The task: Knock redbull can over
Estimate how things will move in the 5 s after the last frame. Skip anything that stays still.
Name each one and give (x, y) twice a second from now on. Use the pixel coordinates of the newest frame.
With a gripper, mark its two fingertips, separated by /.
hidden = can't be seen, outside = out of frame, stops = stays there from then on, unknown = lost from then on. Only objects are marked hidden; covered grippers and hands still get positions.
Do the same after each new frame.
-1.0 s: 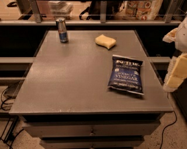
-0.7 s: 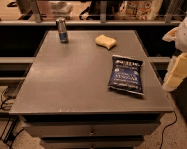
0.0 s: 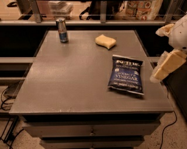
robot gripper: (153, 80)/(157, 33) (142, 75)/(149, 31) (132, 70)/(142, 29) (118, 66)/(130, 29) (101, 61)/(113, 30) (90, 58)/(103, 30) (84, 57)/(98, 30) (75, 54)/(91, 29) (66, 48)/(84, 28) (60, 45)/(77, 26) (56, 41)/(72, 24)

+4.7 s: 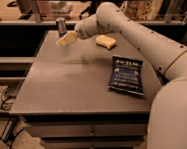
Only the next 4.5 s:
blue and silver Red Bull can: (62, 30) (62, 30) (62, 30) (62, 30) (60, 30) (59, 31) (63, 30) (68, 29) (71, 32) (71, 36)
robot gripper: (58, 44)/(75, 26) (55, 40)/(71, 24) (52, 37)/(67, 22) (48, 34)/(63, 20) (48, 30)/(58, 21) (51, 28)/(55, 22) (56, 27)/(59, 22) (60, 29)/(63, 22) (62, 34)/(65, 26) (63, 39)/(65, 31)

